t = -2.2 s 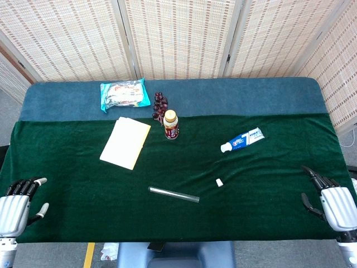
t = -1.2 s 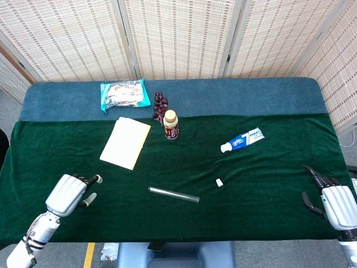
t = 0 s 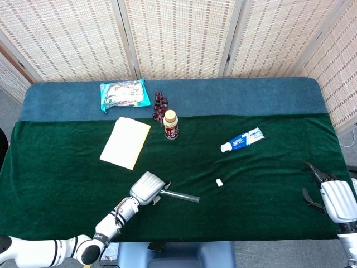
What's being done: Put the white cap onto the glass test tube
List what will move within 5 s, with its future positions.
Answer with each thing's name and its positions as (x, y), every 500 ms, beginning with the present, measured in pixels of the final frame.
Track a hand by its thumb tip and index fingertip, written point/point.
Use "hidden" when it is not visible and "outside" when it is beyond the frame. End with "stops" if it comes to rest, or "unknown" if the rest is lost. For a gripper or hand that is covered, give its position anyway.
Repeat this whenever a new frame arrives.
glass test tube: (174, 194) (174, 194) (174, 195) (172, 194) (167, 189) (146, 176) (129, 174) (126, 178) (126, 179) (125, 179) (123, 179)
small white cap: (219, 183) (219, 183) (219, 183) (219, 183) (219, 183) (219, 183) (219, 183) (219, 183) (219, 182) (213, 178) (211, 177)
left robot hand: (159, 198)/(167, 187) (166, 197)/(171, 189) (167, 197)/(171, 189) (165, 195)/(169, 188) (160, 190)/(164, 183) (139, 179)/(141, 171) (121, 178)/(124, 170) (119, 181)/(121, 173) (120, 183)/(121, 174) (118, 183)/(120, 175) (117, 183)/(118, 175)
right robot hand: (304, 189)/(305, 162) (306, 189)/(306, 162) (306, 189)/(307, 162) (306, 189)/(306, 163) (301, 190)/(300, 164) (275, 193)/(266, 171) (246, 196)/(233, 180) (237, 198)/(223, 184) (234, 197)/(221, 185) (229, 193)/(217, 180) (224, 190)/(211, 178)

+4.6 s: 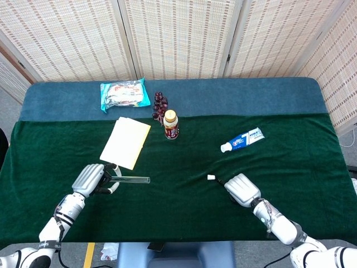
right robot hand: (228, 192)/(216, 179) (223, 189)/(210, 178) (221, 188)/(209, 177) (227, 188)/(215, 176) (230, 186)/(218, 172) (228, 183)/(219, 166) (226, 180)/(219, 168) (222, 179)/(215, 169) (220, 179)/(214, 170) stops

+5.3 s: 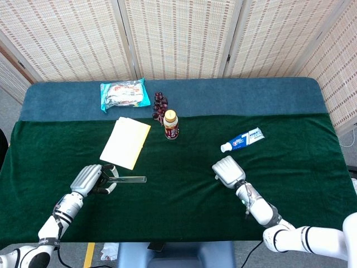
glass test tube: (121, 180) (123, 177) (136, 177) (142, 179) (145, 182) (146, 183) (145, 184) (144, 184) (142, 184) (143, 181) (140, 179)
small white cap: (218, 176) (213, 173) (189, 175) (179, 175) (175, 174) (172, 175) (169, 175) (167, 176) (165, 177) (165, 174) (163, 177)
left robot hand: (115, 184)/(117, 176) (117, 181)/(119, 173) (132, 182)/(133, 173) (139, 184)/(140, 176) (143, 187)/(144, 179) (144, 188)/(146, 180) (145, 189)/(147, 180) (145, 188)/(147, 180) (144, 188)/(146, 179) (142, 186)/(144, 178) (136, 183)/(138, 175)
right robot hand: (219, 179)/(215, 173) (215, 176)/(210, 167) (191, 177)/(186, 166) (182, 177)/(176, 167) (177, 177)/(171, 166) (175, 177)/(168, 166) (171, 178)/(165, 167) (169, 179)/(163, 168) (168, 179)/(161, 169) (170, 175)/(156, 161) (189, 166)/(172, 146)

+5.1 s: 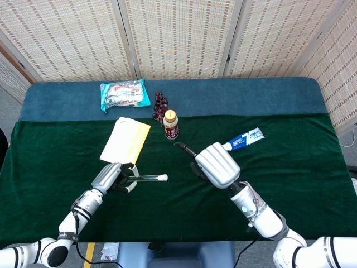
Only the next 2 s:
left robot hand: (135, 183)/(137, 175) (137, 183)/(138, 176) (133, 182)/(136, 170) (106, 177)/(108, 151) (74, 174)/(72, 142)
right robot hand: (191, 164)/(175, 144) (209, 161)/(195, 140) (219, 158)/(207, 137) (247, 160)/(237, 137) (273, 166)/(266, 140)

